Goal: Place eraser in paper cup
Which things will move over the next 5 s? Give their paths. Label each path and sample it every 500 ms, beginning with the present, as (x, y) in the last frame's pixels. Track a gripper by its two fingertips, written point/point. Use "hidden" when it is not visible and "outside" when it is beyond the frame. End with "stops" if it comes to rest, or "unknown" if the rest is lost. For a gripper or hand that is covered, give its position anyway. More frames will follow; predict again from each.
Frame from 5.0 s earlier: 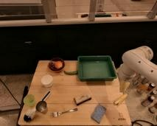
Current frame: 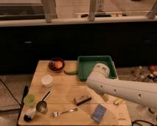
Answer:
robot's right gripper: (106, 100)/(93, 85) (103, 101)/(91, 86) (101, 102)/(89, 88) (99, 104)/(87, 90) (97, 106)/(84, 92) (95, 107)/(83, 93) (94, 106)/(82, 94) stops

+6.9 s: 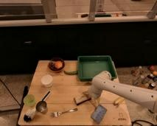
robot's right gripper: (95, 106)/(84, 95) (93, 103)/(87, 98) (91, 100)/(90, 99) (90, 98)/(89, 97) (92, 101)/(86, 96) (95, 104)/(83, 92) (95, 104)/(82, 92) (95, 105)/(83, 93) (96, 105)/(84, 93) (97, 105)/(84, 93) (95, 103)/(82, 92)

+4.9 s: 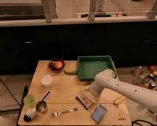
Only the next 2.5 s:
robot's right gripper: (96, 104)/(82, 92) (92, 102)/(77, 95) (90, 104)/(74, 99) (89, 105)/(73, 101) (89, 104)/(76, 101) (85, 103)/(82, 102)

